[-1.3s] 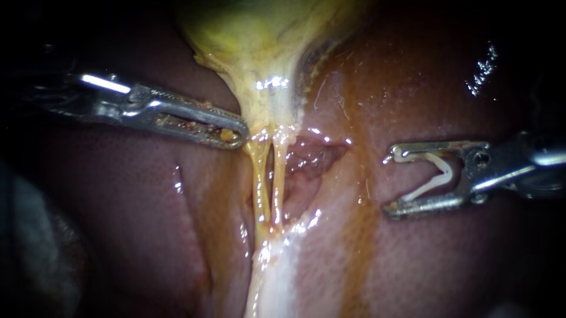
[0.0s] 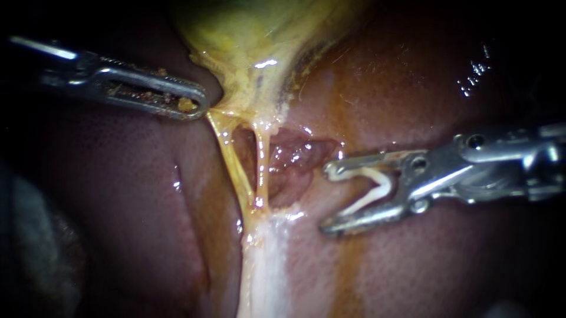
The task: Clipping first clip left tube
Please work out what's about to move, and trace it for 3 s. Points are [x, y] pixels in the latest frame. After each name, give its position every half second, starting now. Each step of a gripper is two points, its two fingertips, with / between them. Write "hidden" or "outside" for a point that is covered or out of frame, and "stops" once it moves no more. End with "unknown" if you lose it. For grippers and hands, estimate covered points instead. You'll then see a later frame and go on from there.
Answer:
white surgical clip: [364, 190] [300, 202] [278, 194] [268, 198] [247, 209] [237, 217] [233, 219]
right gripper: [325, 172]/[323, 230] [260, 190]/[255, 242] [245, 182]/[235, 229] [239, 182]/[228, 229] [218, 194]/[209, 241] [204, 208]/[198, 244] [196, 218]/[194, 236]

